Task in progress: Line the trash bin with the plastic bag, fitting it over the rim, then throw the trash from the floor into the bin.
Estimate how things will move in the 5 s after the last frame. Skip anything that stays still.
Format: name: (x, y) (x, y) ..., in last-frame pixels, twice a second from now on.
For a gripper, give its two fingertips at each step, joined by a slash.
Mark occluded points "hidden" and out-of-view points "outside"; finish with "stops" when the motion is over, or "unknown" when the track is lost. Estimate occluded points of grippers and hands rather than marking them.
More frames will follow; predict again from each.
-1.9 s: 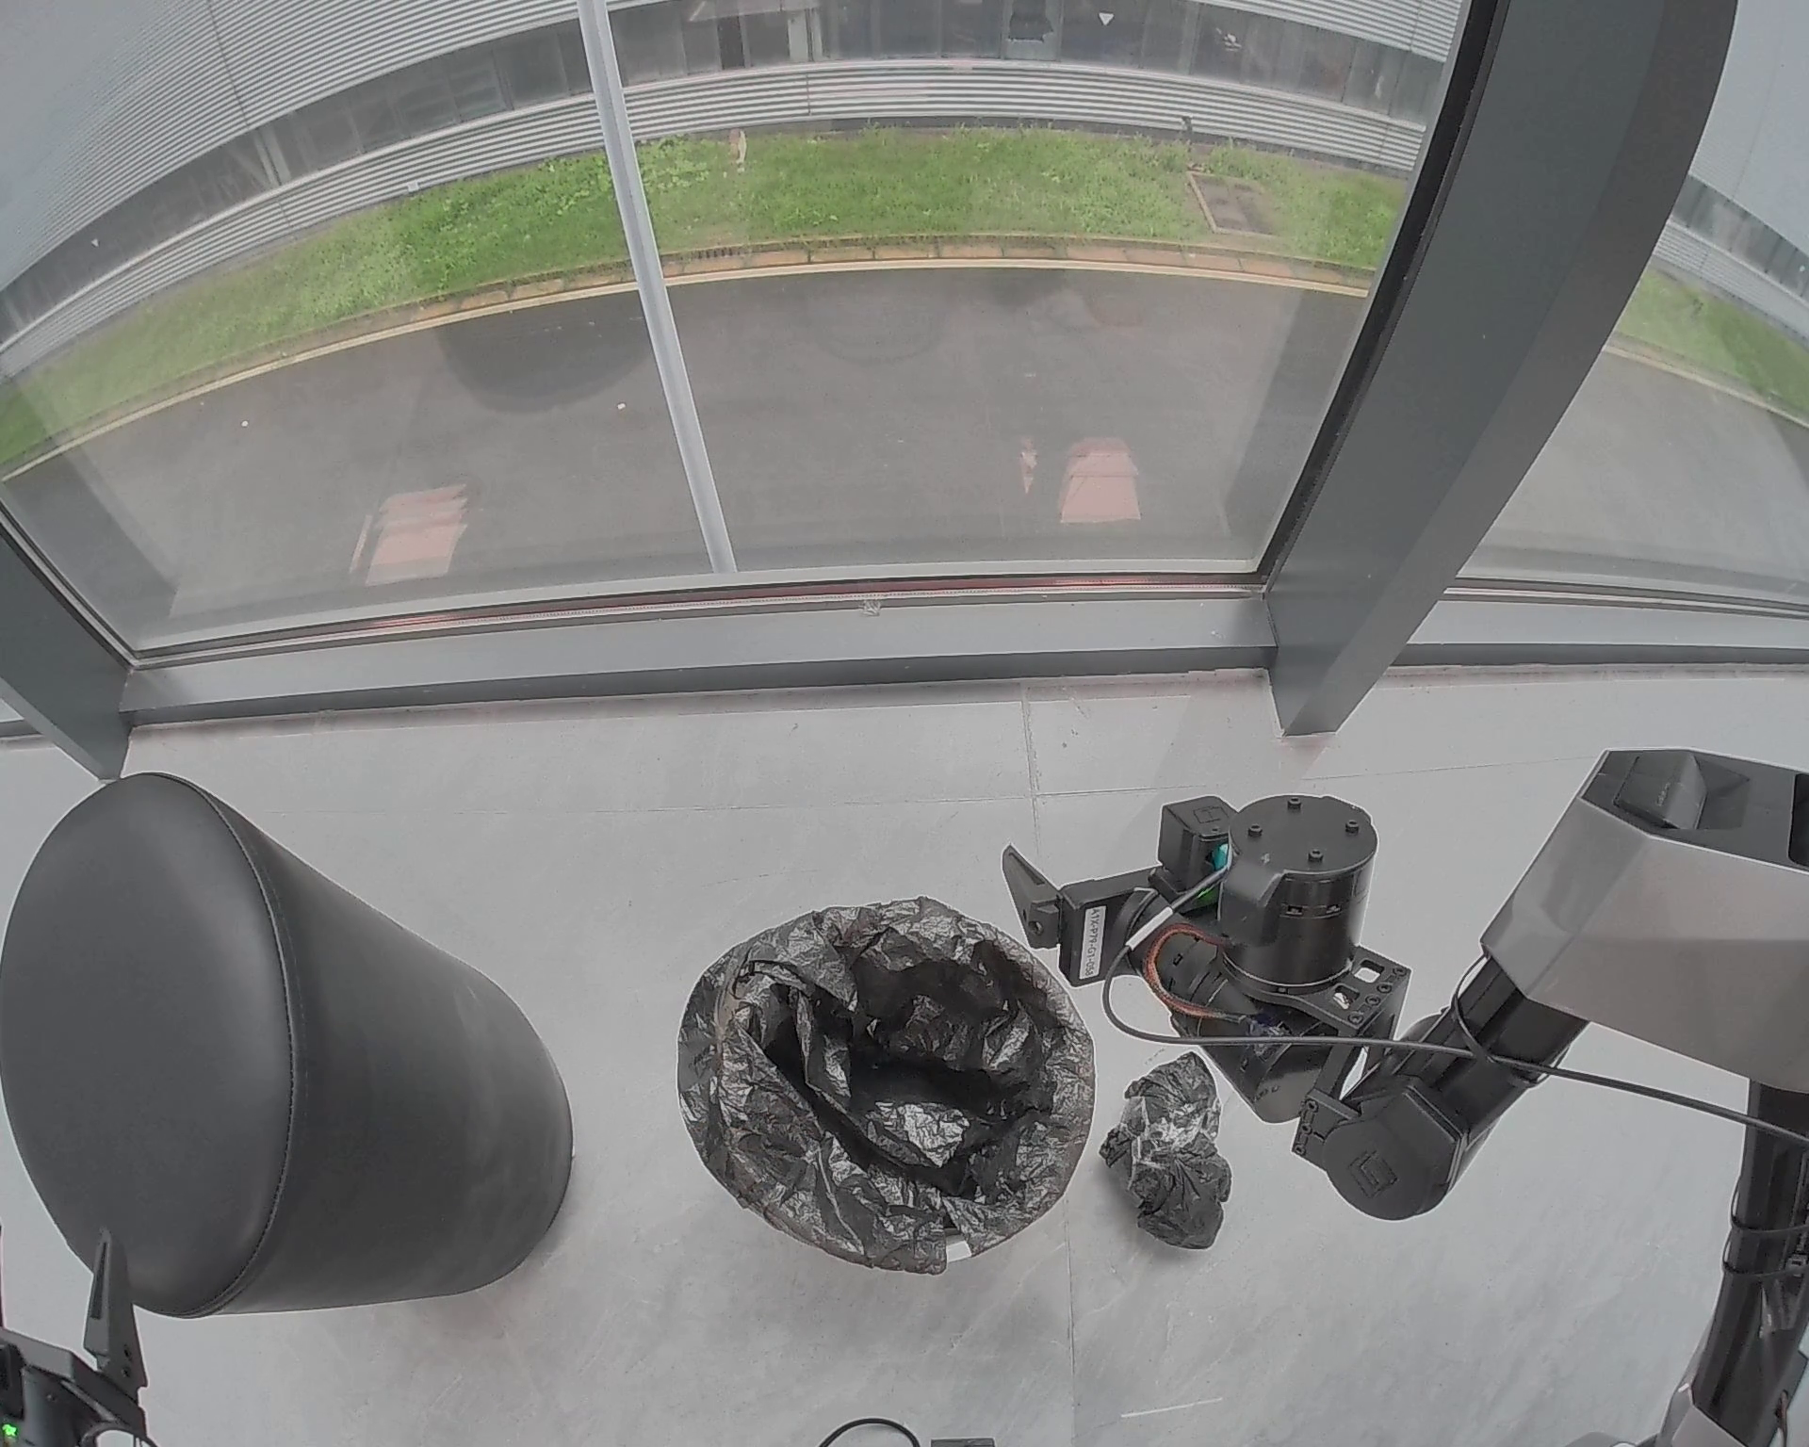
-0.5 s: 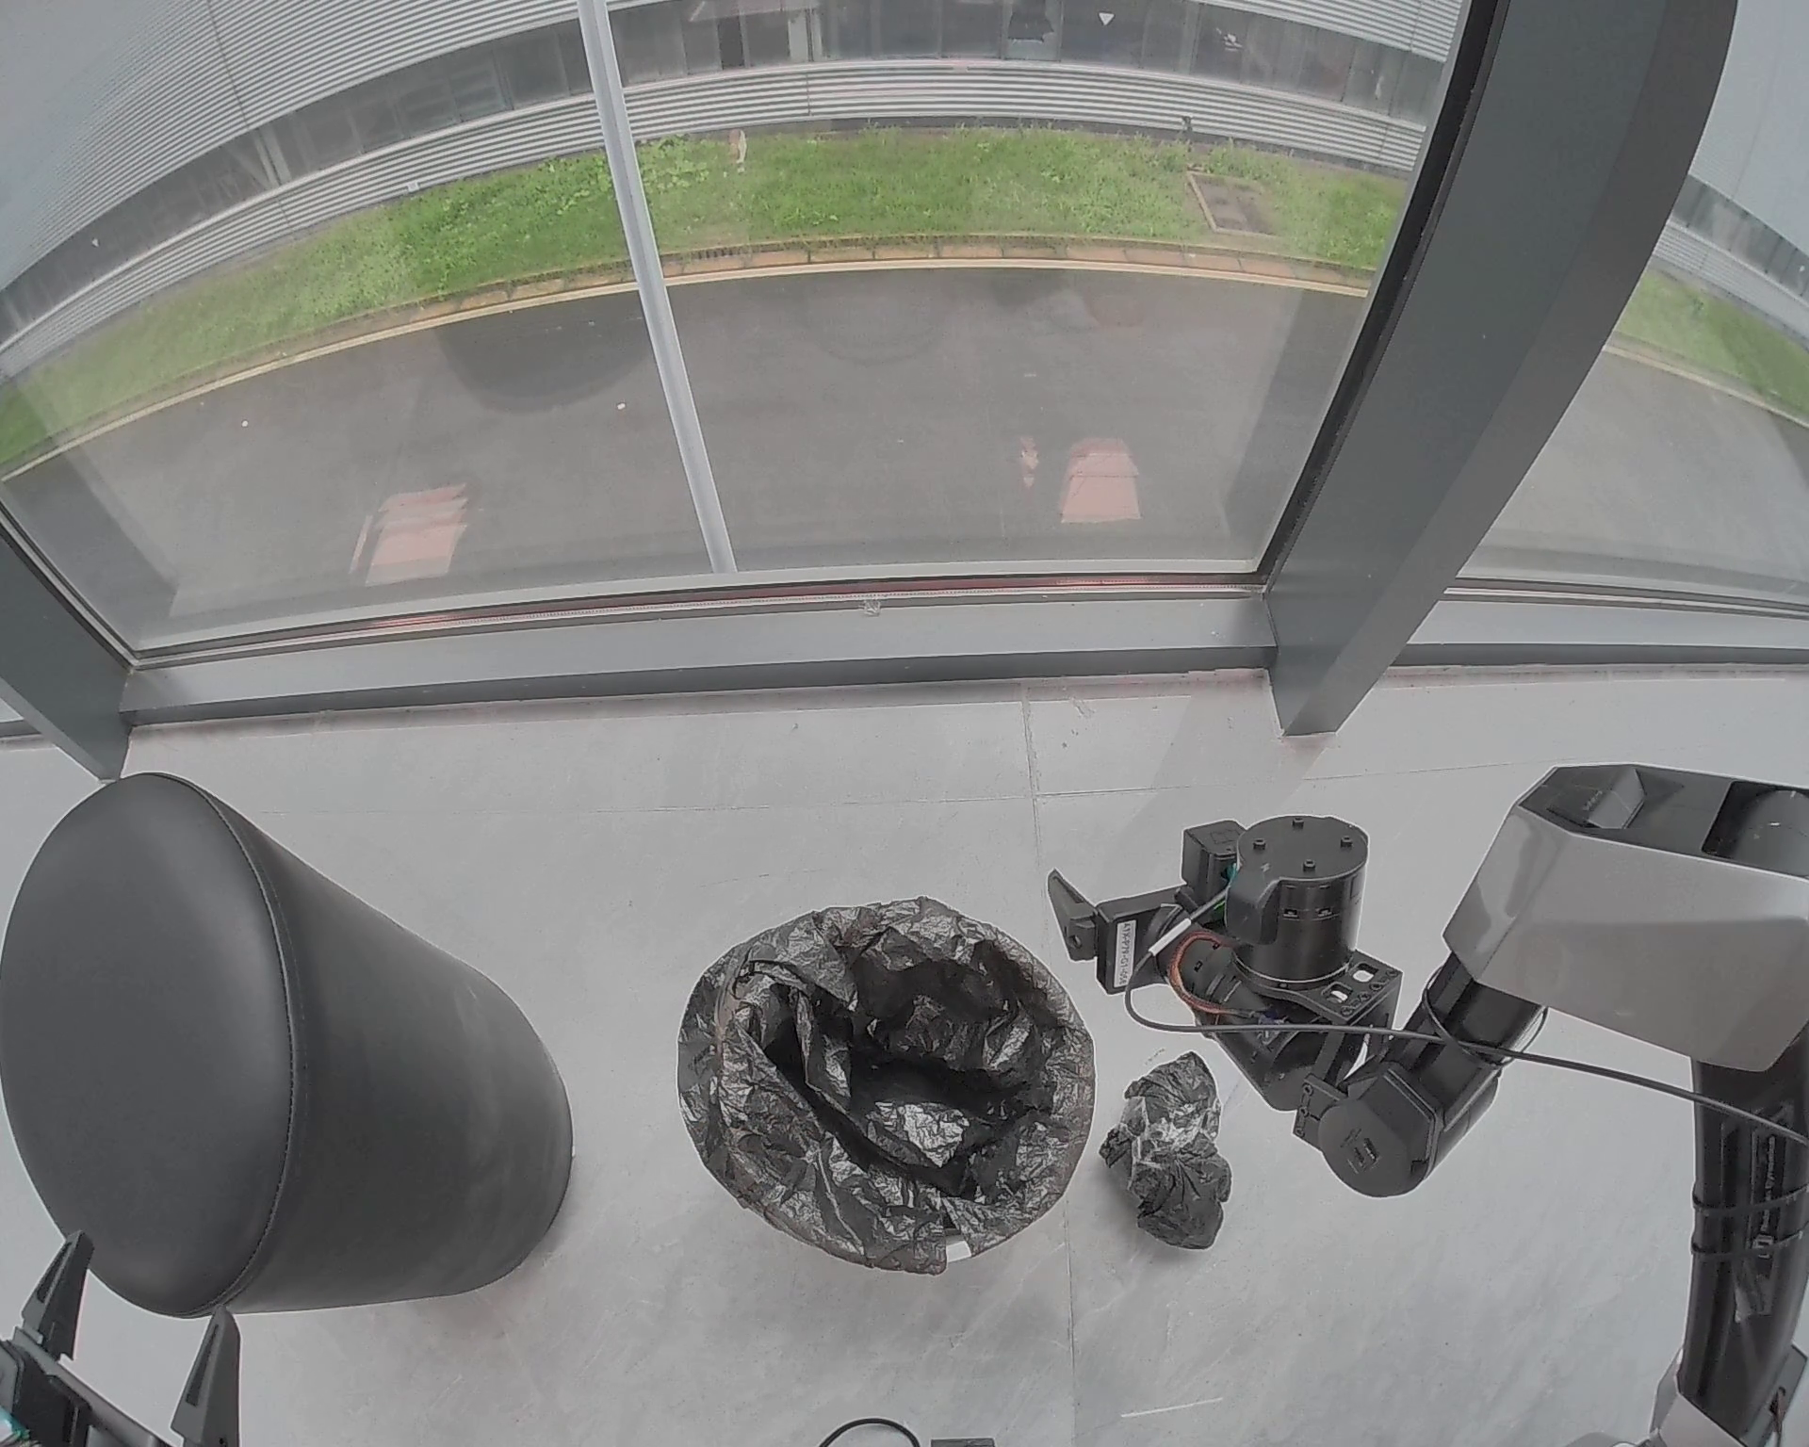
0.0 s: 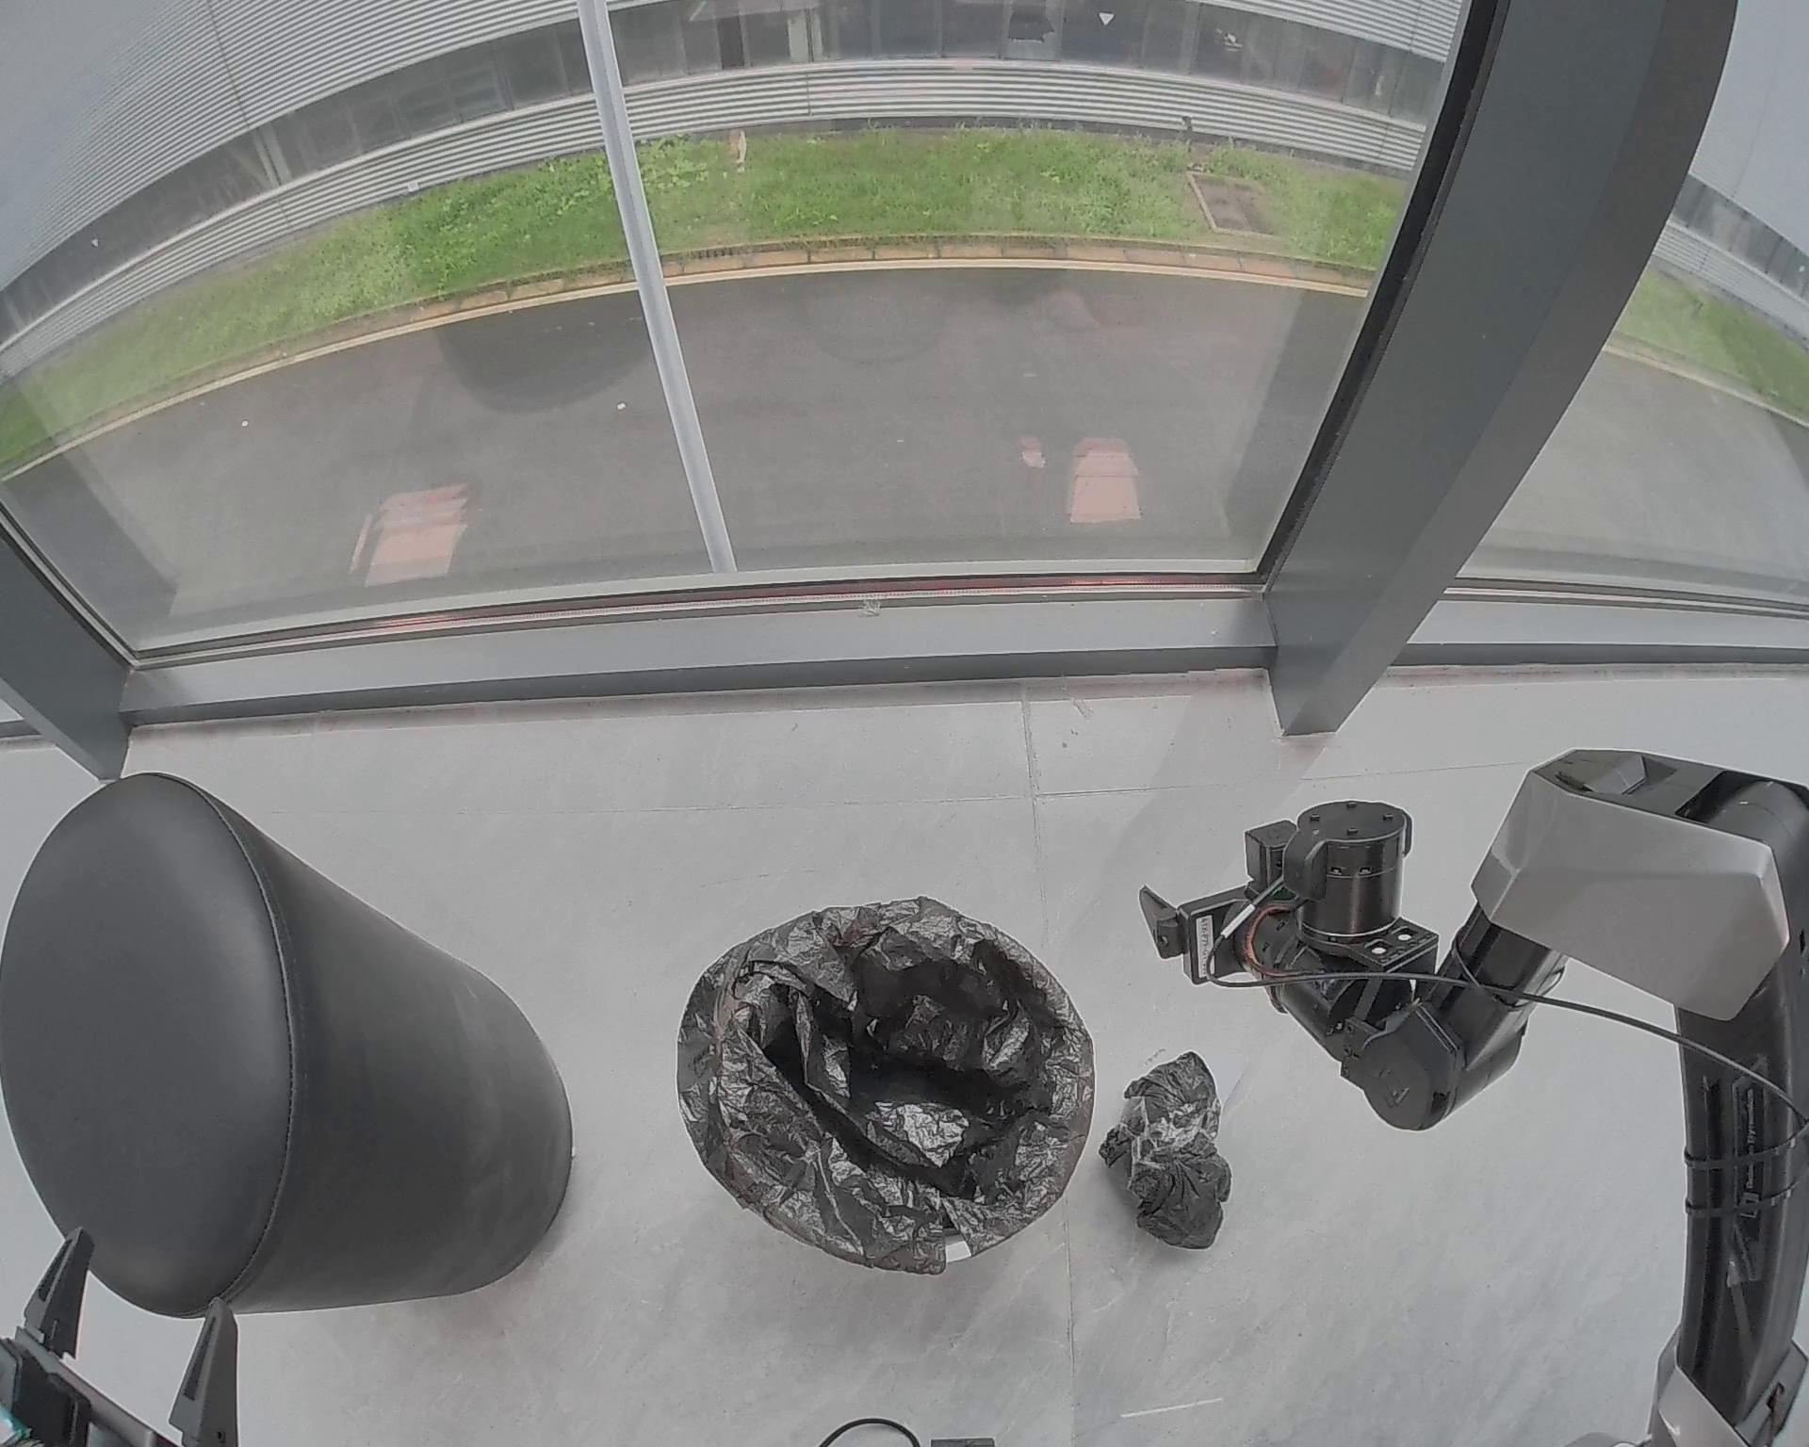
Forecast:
robot's right gripper: (1146, 893)/(1267, 858) (1107, 933)/(1213, 873) (1076, 975)/(1171, 909) (1058, 933)/(1153, 874) (1087, 1107)/(1176, 1050) (1096, 1135)/(1185, 1078) (1126, 1139)/(1220, 1078) (1139, 1163)/(1233, 1099) (1123, 1201)/(1216, 1133) (1189, 1285)/(1275, 1207) (1153, 1291)/(1242, 1230)

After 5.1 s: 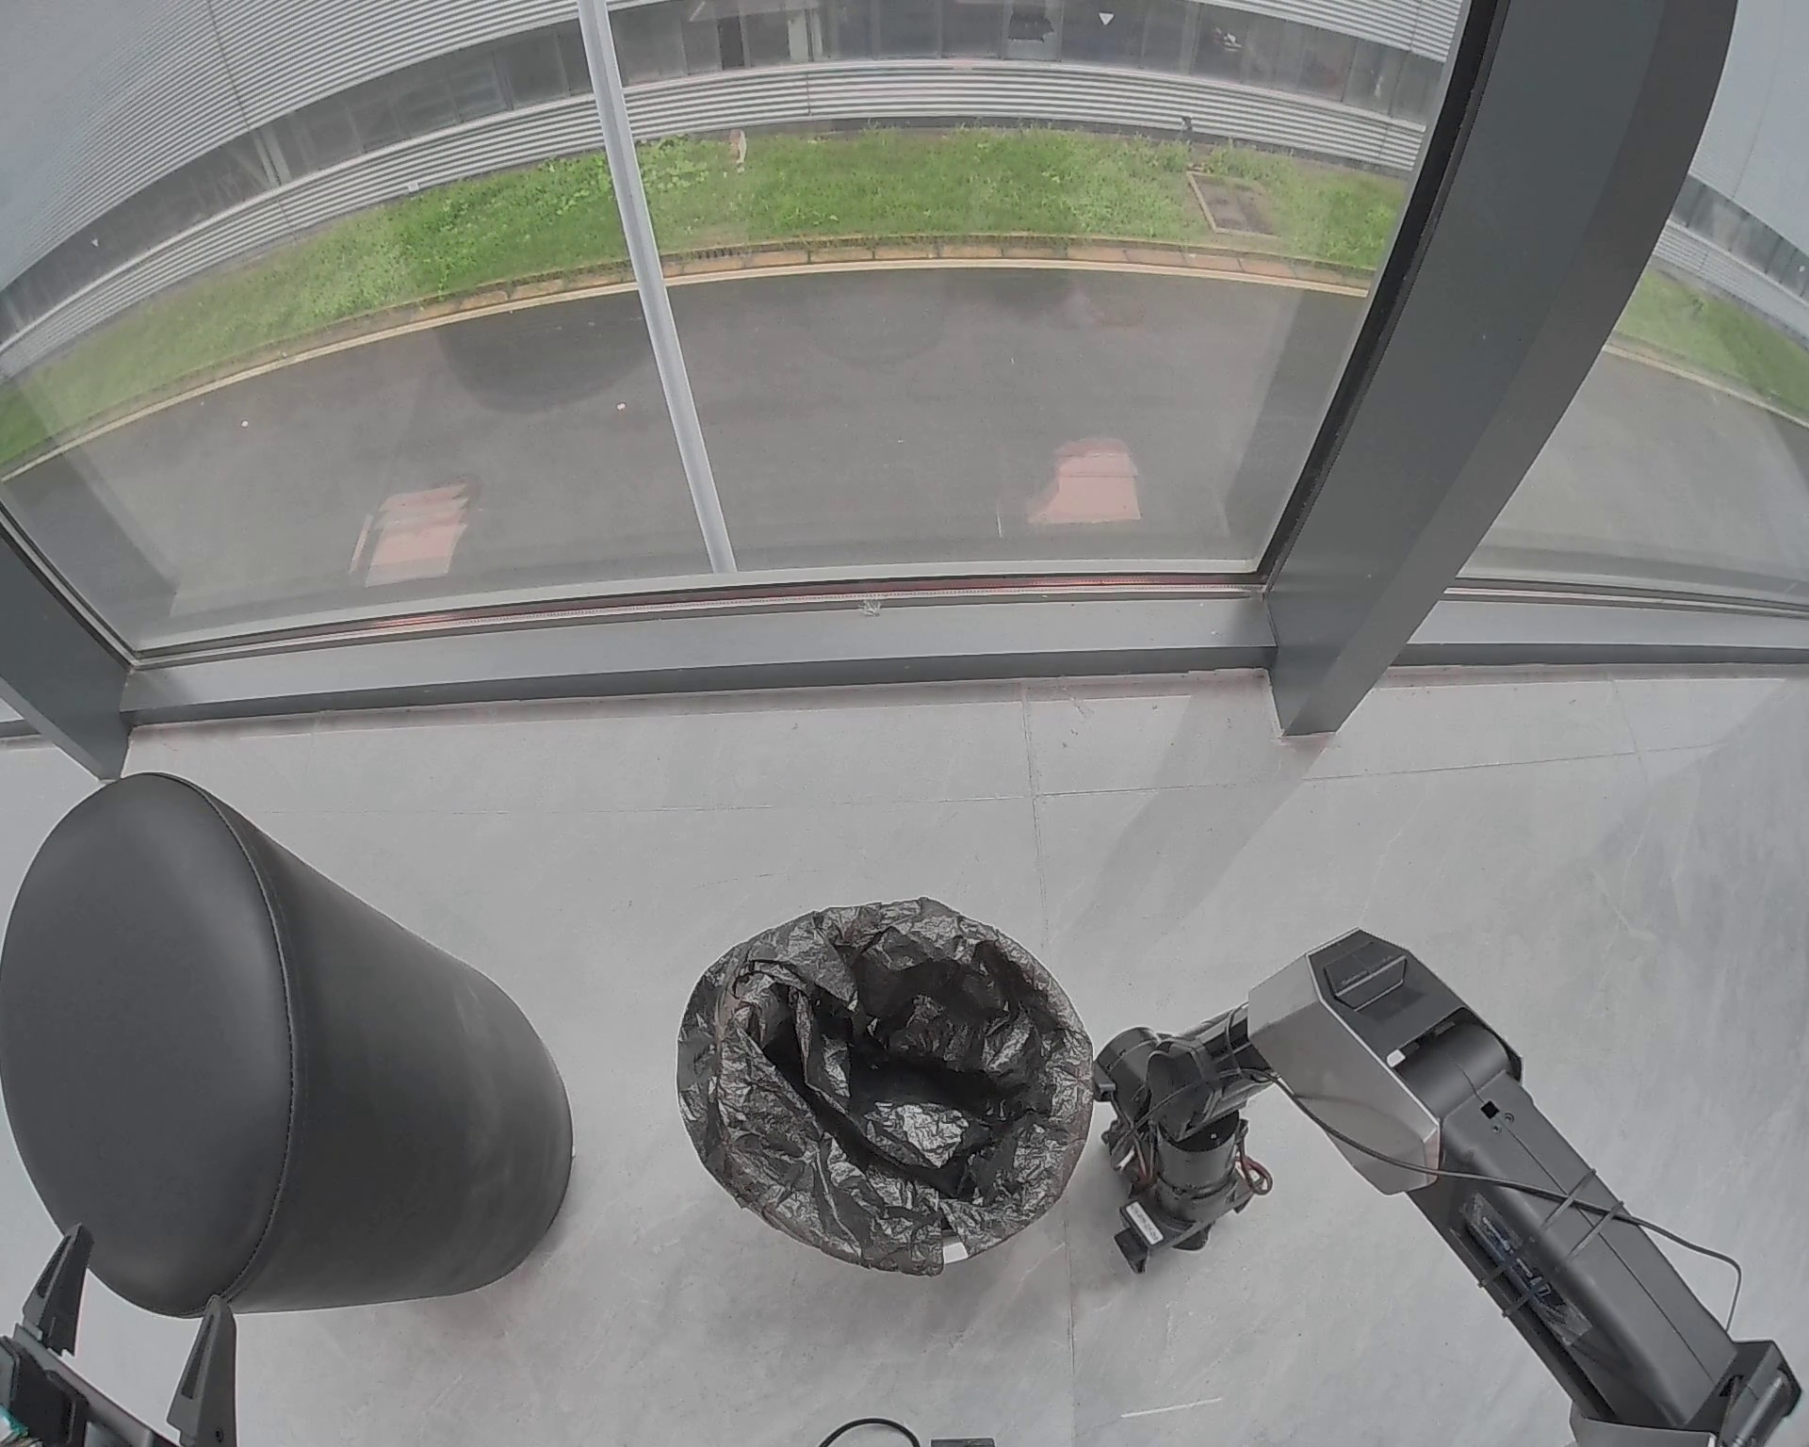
crumpled black plastic bag: (1170, 1156) (1175, 1121) (1171, 1122) (1162, 1105) (1156, 1085) (1152, 1015) (1148, 887) (1053, 816) (920, 991) (899, 1058) (907, 1085)
robot's right gripper: (1144, 1265)/(1235, 1210) (1147, 1193)/(1245, 1147) (1134, 1169)/(1234, 1124) (1118, 1150)/(1218, 1107) (1154, 1120)/(1161, 1117) (1146, 1054)/(1152, 1052) (1155, 921)/(1161, 919) (1070, 829)/(1077, 826) (928, 1011)/(935, 1005) (913, 1178)/(919, 1172) (888, 1176)/(894, 1170)

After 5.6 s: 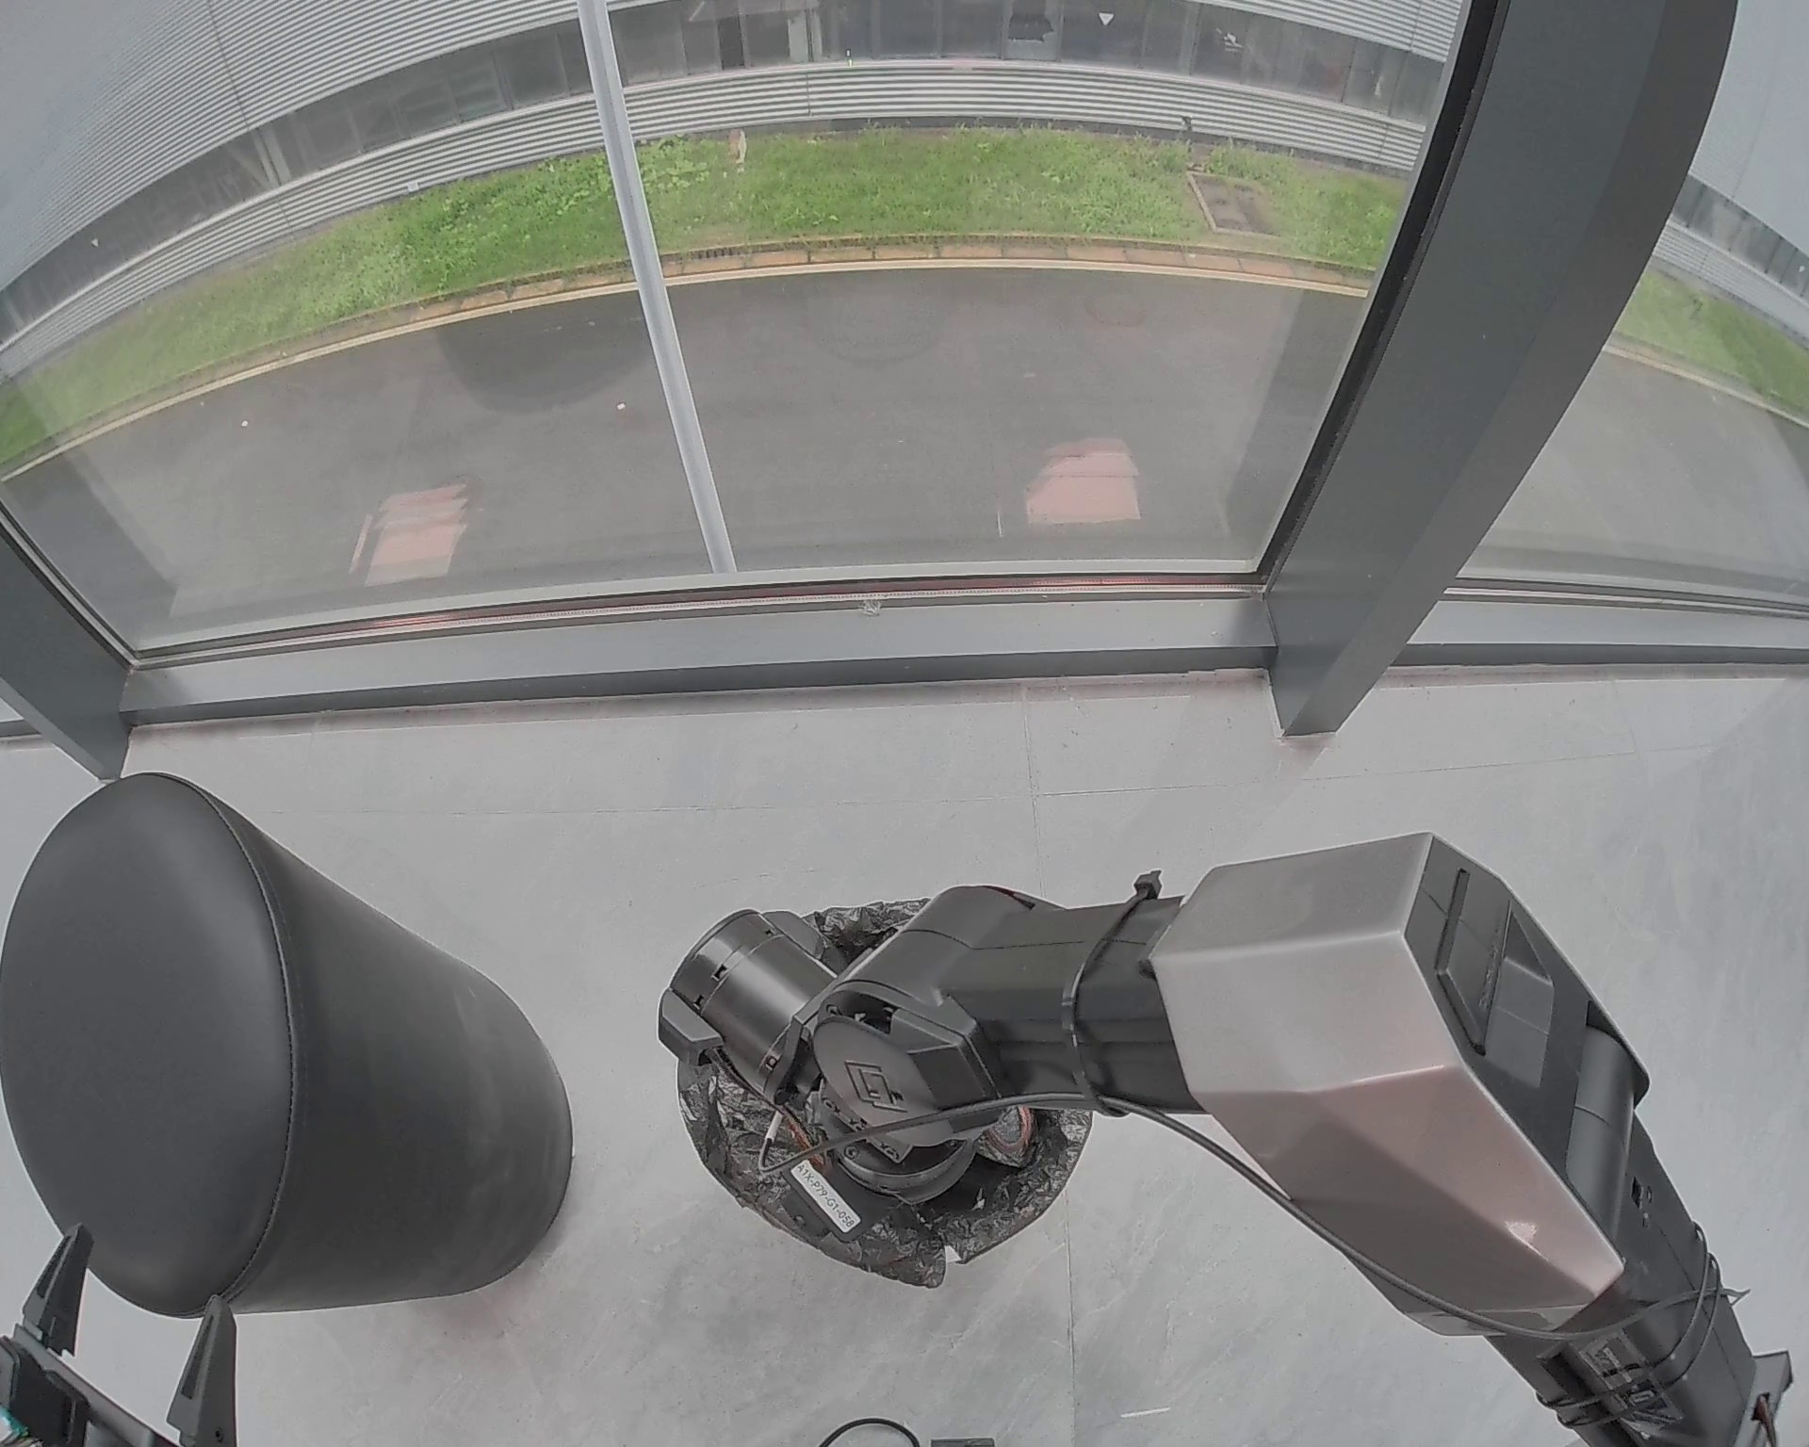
crumpled black plastic bag: (916, 1116) (915, 1112) (914, 1108) (917, 1103) (927, 1097) (939, 1085) stops
robot's right gripper: (834, 1205)/(959, 1105) (823, 1171)/(935, 1084) (884, 1130)/(889, 1126) (874, 1103)/(879, 1098) (896, 1103)/(900, 1098) (903, 1077)/(907, 1073) (922, 1107)/(926, 1103) (902, 1082)/(906, 1078) (887, 1038)/(891, 1033) (928, 991)/(932, 987) (943, 1018)/(947, 1014)

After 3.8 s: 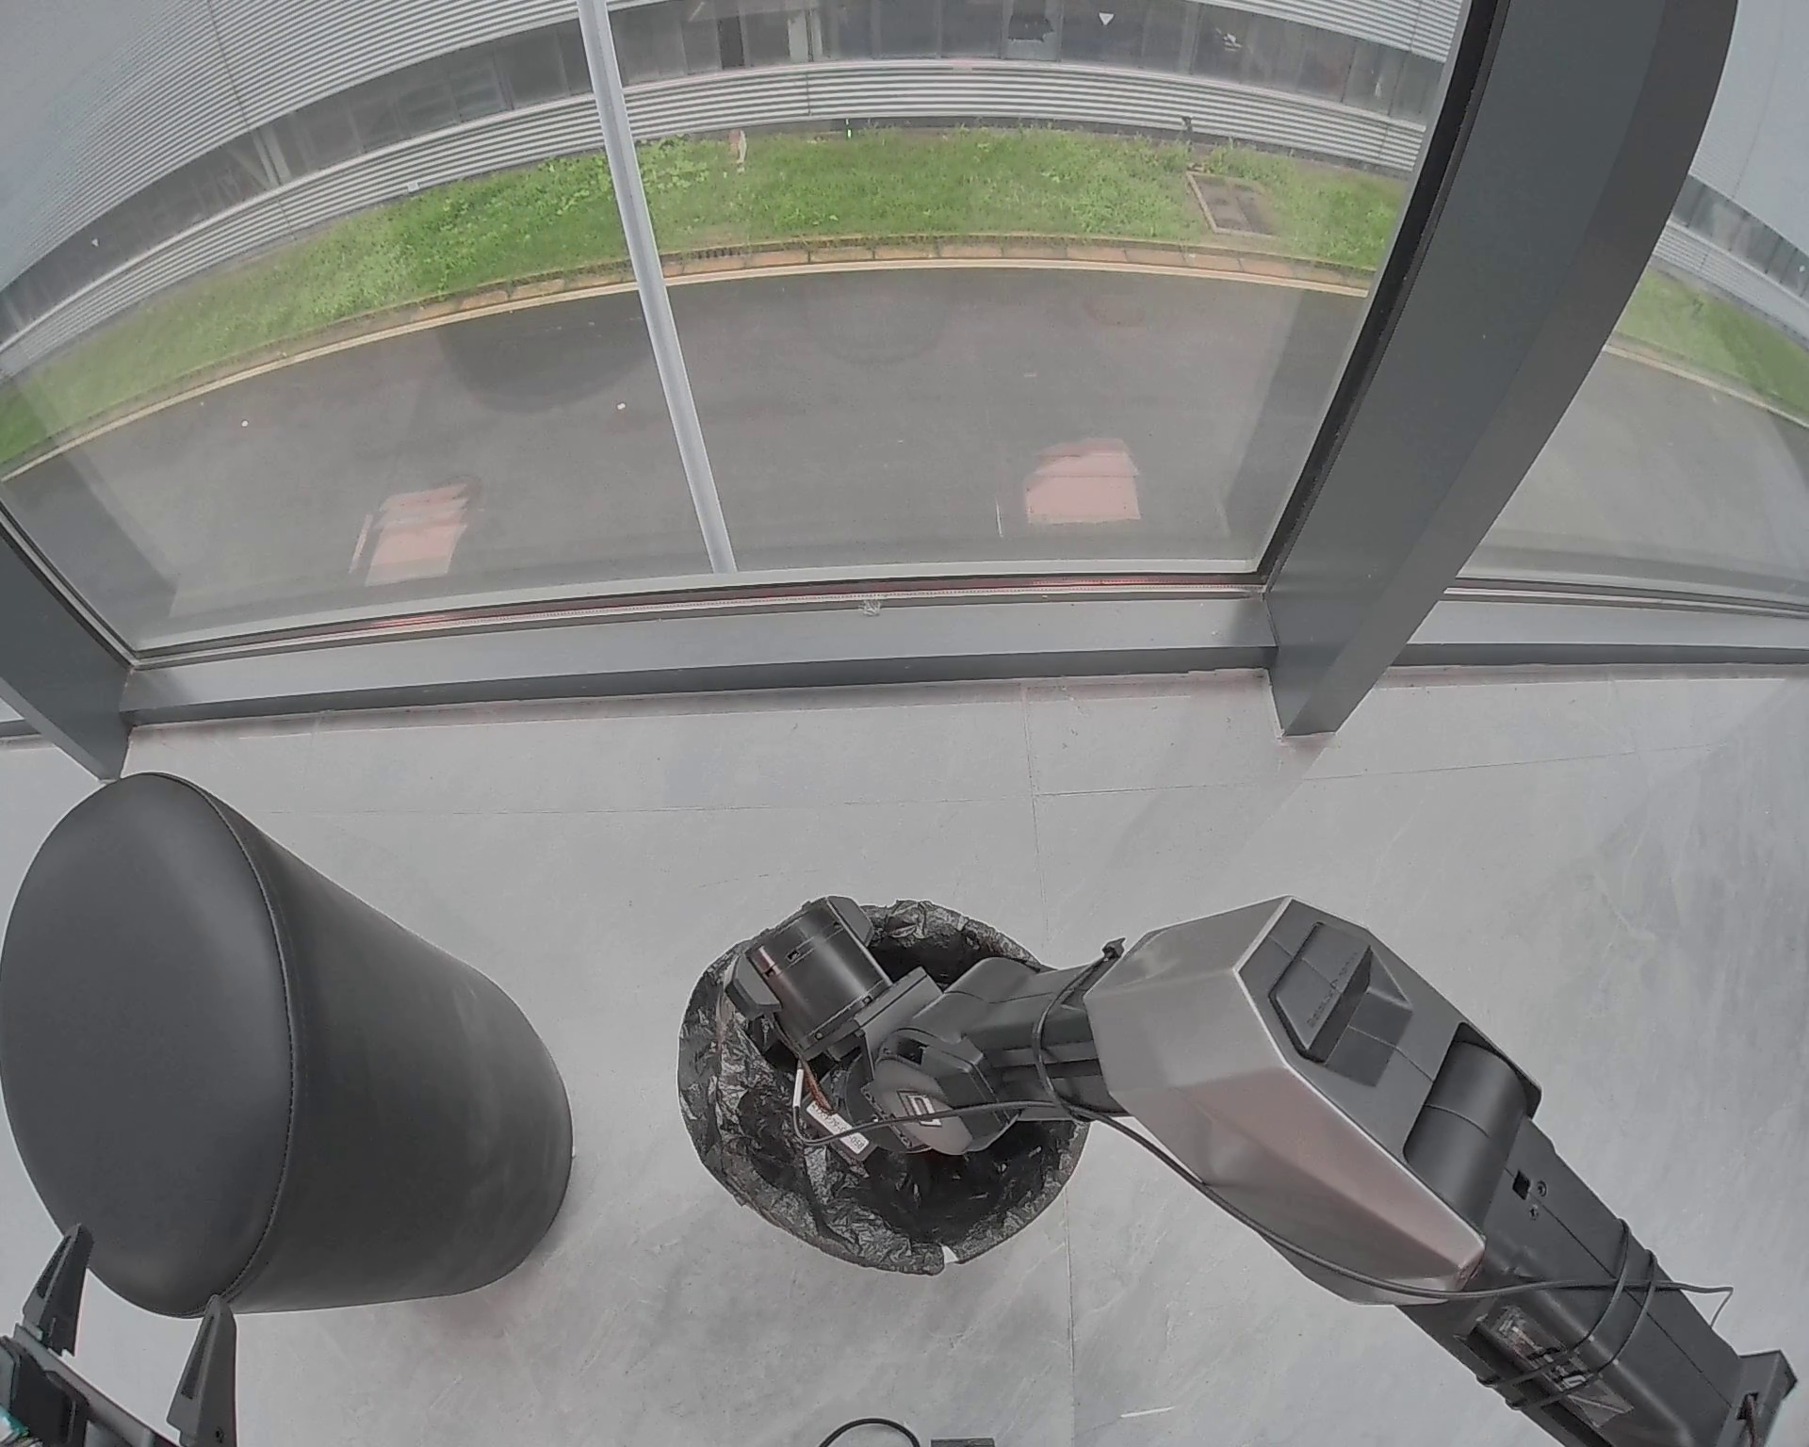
robot's right gripper: (880, 1059)/(884, 1055) (909, 1008)/(913, 1004) (939, 999)/(943, 994) (944, 1047)/(948, 1043) (955, 1075)/(959, 1071) (931, 1046)/(935, 1042) (882, 1010)/(886, 1006) (900, 1058)/(904, 1054) (921, 1062)/(925, 1058) (892, 1011)/(896, 1007) (874, 951)/(879, 947)

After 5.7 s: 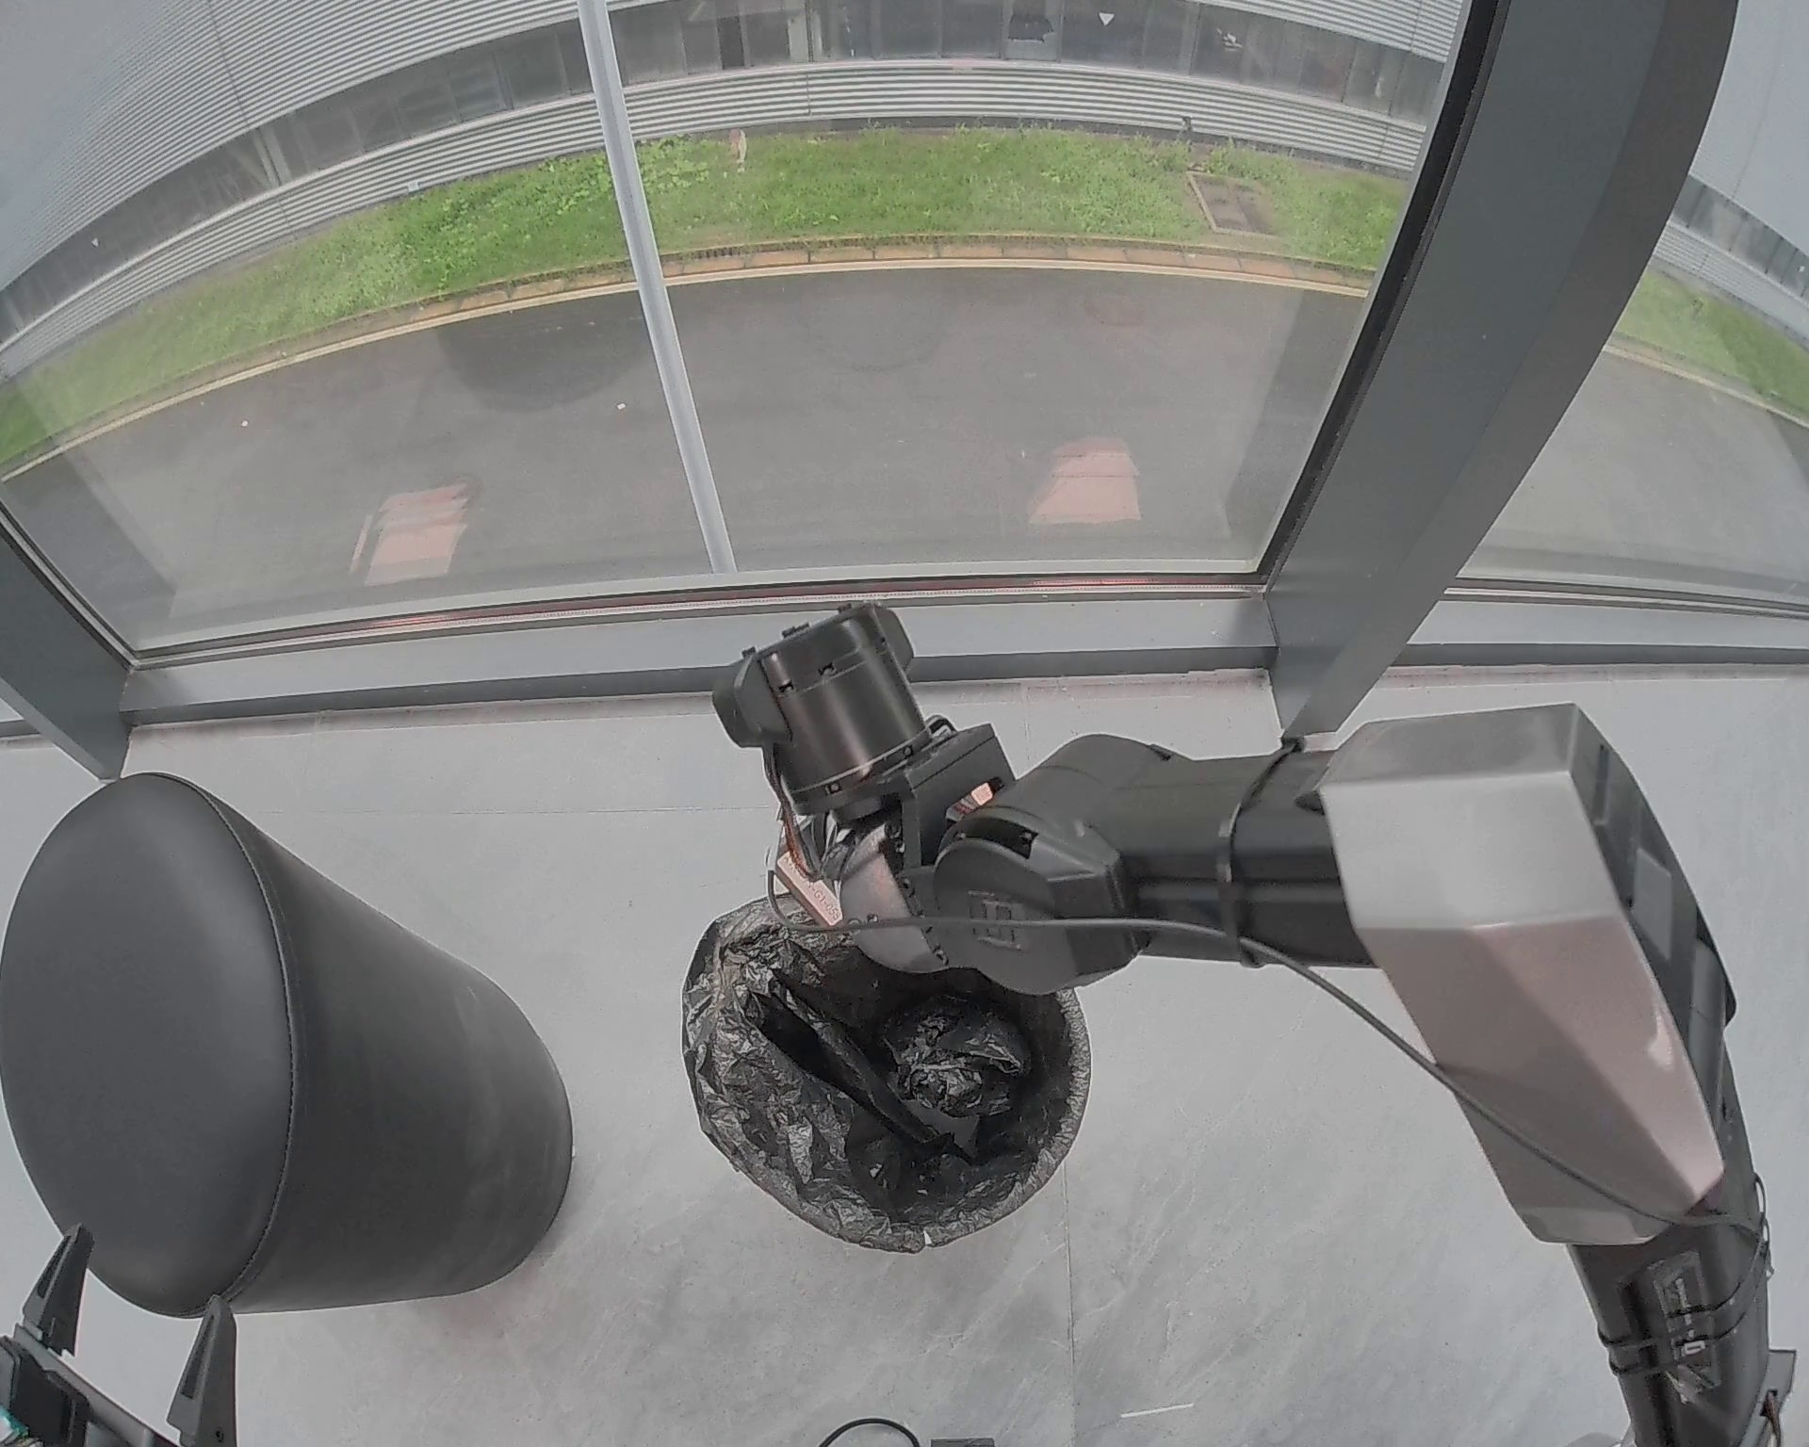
robot's right gripper: (871, 797)/(877, 792) (1002, 731)/(1008, 724) (1363, 556)/(1369, 549) outside outside outside outside outside (1803, 1139)/(1807, 1137) (1778, 1157)/(1782, 1154) (1762, 1176)/(1766, 1173)

